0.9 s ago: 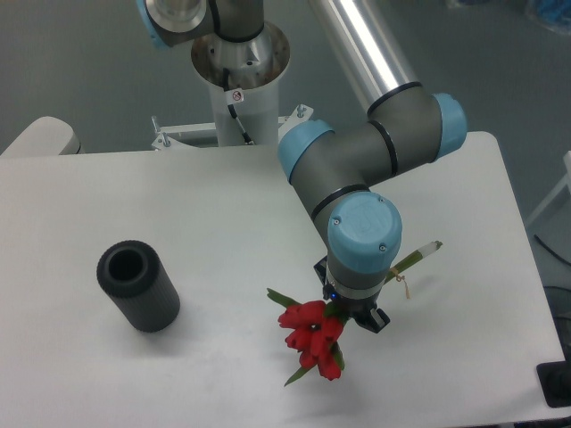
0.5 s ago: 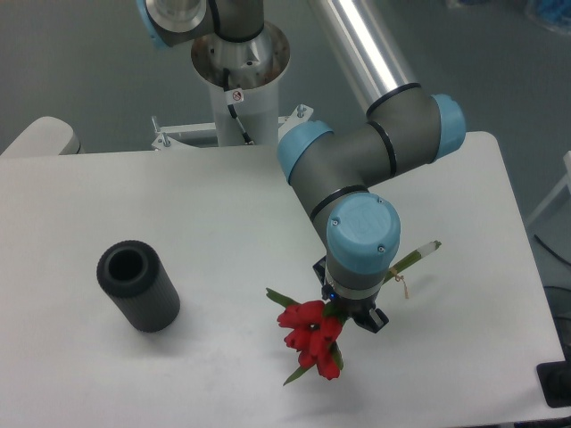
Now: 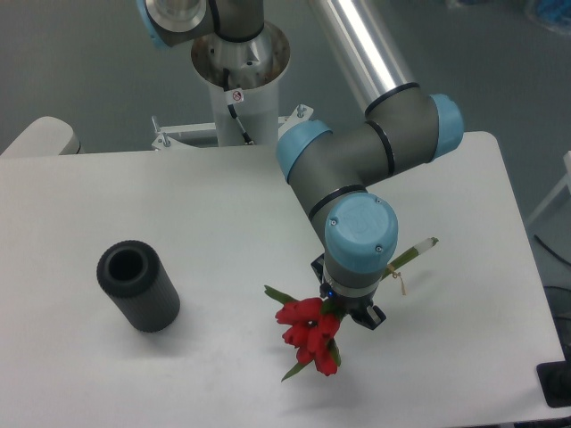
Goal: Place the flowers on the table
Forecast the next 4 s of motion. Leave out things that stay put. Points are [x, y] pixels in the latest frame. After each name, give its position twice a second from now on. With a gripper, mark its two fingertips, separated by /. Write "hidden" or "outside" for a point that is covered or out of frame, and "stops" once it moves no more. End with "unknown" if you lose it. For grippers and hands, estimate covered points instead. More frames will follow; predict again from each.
red tulip bouquet: [341, 308] [327, 299] [307, 295] [289, 289] [289, 292] [289, 296] stops
gripper: [345, 309]/[345, 309] [329, 297]/[329, 297] [310, 297]/[310, 297] [293, 288]/[293, 288] [295, 290]/[286, 285] [313, 300]/[272, 275] [331, 307]/[289, 279] [350, 319]/[309, 288] [364, 337]/[330, 297]

